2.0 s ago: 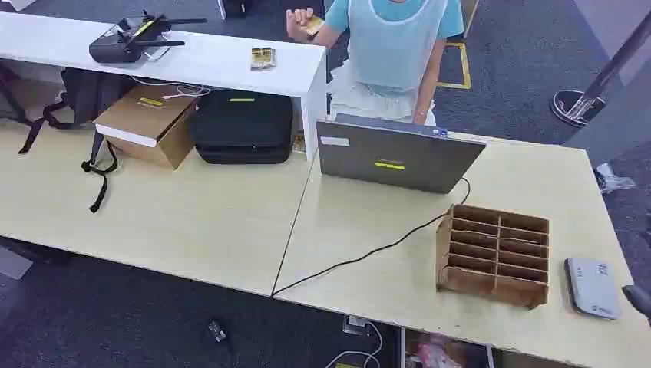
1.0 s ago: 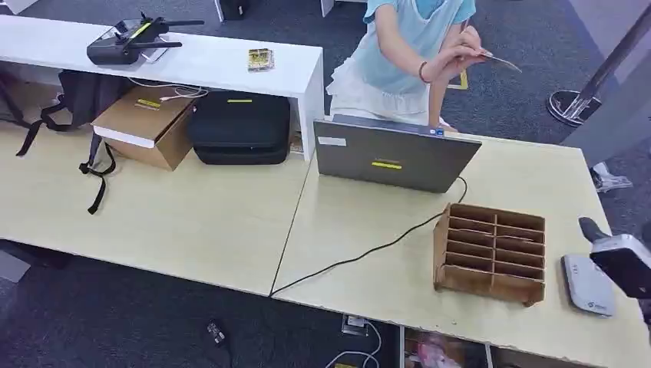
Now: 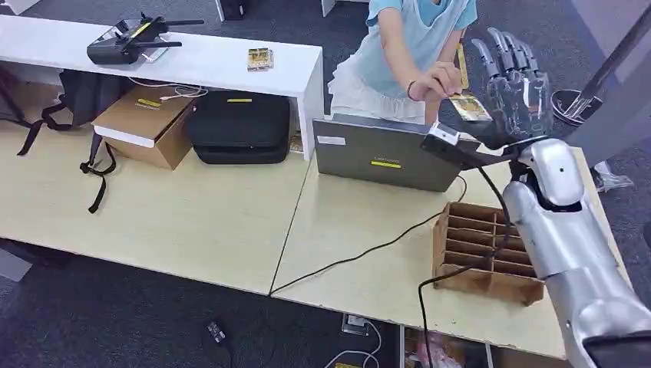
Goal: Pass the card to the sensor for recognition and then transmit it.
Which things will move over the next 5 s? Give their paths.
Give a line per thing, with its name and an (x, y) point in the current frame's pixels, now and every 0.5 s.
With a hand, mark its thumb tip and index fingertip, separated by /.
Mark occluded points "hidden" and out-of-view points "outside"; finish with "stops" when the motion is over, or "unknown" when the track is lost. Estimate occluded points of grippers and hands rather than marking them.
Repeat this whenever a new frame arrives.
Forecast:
yellow printed card: (469, 107) (454, 88) (459, 72) (484, 69) (587, 79) (649, 156) (641, 259) (618, 280) (592, 275) (580, 256) (577, 229)
white card reader: hidden hidden hidden hidden (592, 286) (594, 289) (594, 289) (589, 288) (576, 285) (569, 281) (564, 278)
right robot hand: (464, 123)/(475, 41) (447, 97)/(449, 38) (456, 77)/(459, 57) (483, 75)/(488, 54) (553, 76)/(554, 56) outside outside (617, 281)/(634, 275) (589, 275)/(606, 270) (578, 256)/(595, 251) (575, 231)/(591, 224)
human hand on the left: (450, 97)/(459, 90) (435, 87)/(443, 80) (445, 80)/(449, 71) outside outside (424, 0)/(438, 0) (423, 1)/(439, 1) (416, 7)/(432, 7) (407, 15)/(424, 18) (400, 19)/(417, 21) (394, 20)/(411, 18)

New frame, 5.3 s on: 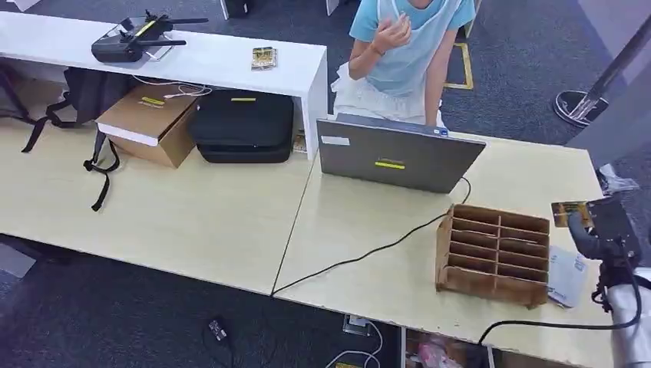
yellow printed card: (575, 213) (519, 111) (465, 68) (437, 66) (412, 66) (334, 50) (289, 49) (286, 52) stops
right robot hand: (574, 216)/(589, 208) (516, 118)/(526, 98) (463, 76)/(469, 52) (434, 79)/(438, 49) (415, 89)/(421, 42) (483, 102)/(502, 13) (569, 186)/(588, 129) (587, 272)/(629, 250) (559, 296)/(613, 266) (510, 270)/(530, 207) (501, 264)/(524, 202)
human hand on the left: (391, 20)/(407, 16) (435, 54)/(442, 69) (445, 60)/(449, 78) (426, 61)/(431, 78) (402, 59)/(410, 75) (336, 37)/(332, 49) (322, 38)/(316, 34) (354, 63)/(358, 57) (371, 84)/(381, 85) (375, 90)/(387, 90) (390, 79)/(387, 93)

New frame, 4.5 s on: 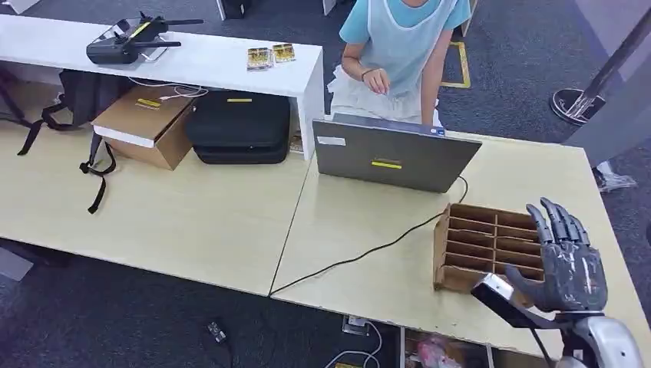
right robot hand: (510, 270)/(530, 207) (501, 264)/(524, 202) (568, 280)/(604, 217) (617, 304)/(649, 259) (569, 299)/(598, 243) (544, 305)/(571, 243) (532, 305)/(553, 244) (521, 299)/(538, 239) (518, 297)/(533, 236) (518, 296)/(532, 235) (520, 297)/(537, 238)
human hand on the left: (375, 90)/(387, 90) (390, 79)/(387, 93) (393, 74)/(387, 94) (393, 74)/(386, 93) (387, 82)/(388, 93) (389, 81)/(391, 90) (396, 75)/(396, 83) (403, 70)/(401, 77) (406, 68)/(405, 75) (408, 68)/(409, 74) (411, 66)/(416, 73)

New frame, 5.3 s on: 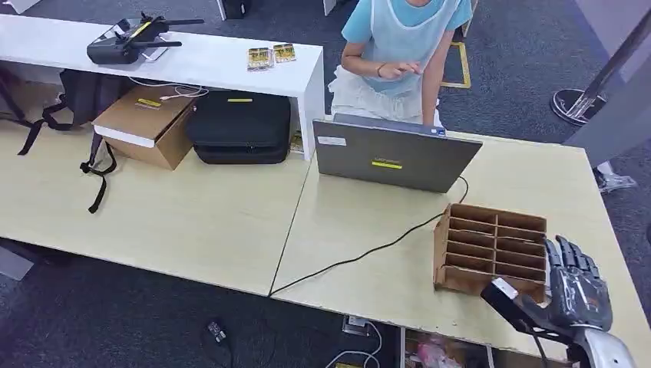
right robot hand: (526, 300)/(547, 241) (524, 302)/(545, 243) (522, 303)/(543, 245) (514, 294)/(536, 237) (506, 280)/(525, 230) (509, 279)/(524, 239) (511, 282)/(525, 241) (513, 285)/(529, 234) (513, 286)/(533, 228) (524, 285)/(548, 227) (530, 299)/(551, 237)
human hand on the left: (415, 64)/(420, 72) (417, 63)/(423, 71) (418, 63)/(425, 70) (420, 63)/(427, 69) (421, 62)/(428, 69) (424, 62)/(431, 69) (425, 62)/(433, 69) stops

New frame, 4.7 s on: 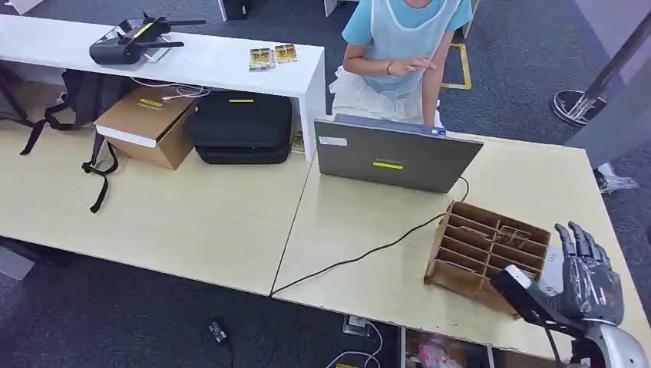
brown slotted organizer: (487, 258) (487, 258) (487, 258) (487, 258) (487, 258) (486, 263) (485, 271) stops
right robot hand: (532, 285)/(557, 226) (529, 308)/(546, 245) (522, 317)/(535, 253) (517, 312)/(528, 249) (513, 306)/(524, 247) (517, 287)/(521, 256) (522, 276)/(517, 262) (519, 278)/(515, 258) (517, 287)/(520, 246) (519, 298)/(533, 234) (522, 298)/(540, 225)
human hand on the left: (426, 61)/(435, 67) (426, 61)/(436, 67) (426, 61)/(436, 68) (426, 61)/(436, 68) (425, 61)/(435, 67) (424, 61)/(433, 67) (424, 61)/(433, 67) (424, 62)/(433, 68) (422, 66)/(430, 74) (416, 73)/(422, 82) (414, 81)/(418, 90)

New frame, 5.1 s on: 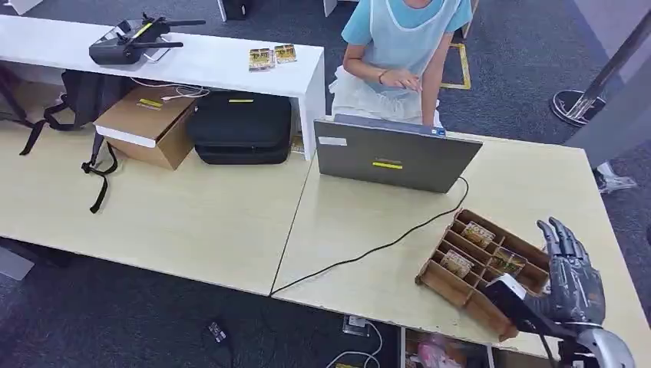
brown slotted organizer: (484, 274) (484, 274) (484, 274) (484, 274) (484, 274) (484, 274) (484, 274) (485, 276) (486, 283) (483, 295) (482, 298)
right robot hand: (522, 296)/(540, 223) (516, 273)/(543, 205) (512, 260)/(558, 200) (523, 311)/(561, 246) (525, 327)/(561, 261) (514, 341)/(537, 283) (488, 341)/(508, 288) (487, 329)/(500, 286) (497, 316)/(494, 301) (497, 311)/(499, 298) (497, 290)/(497, 278)

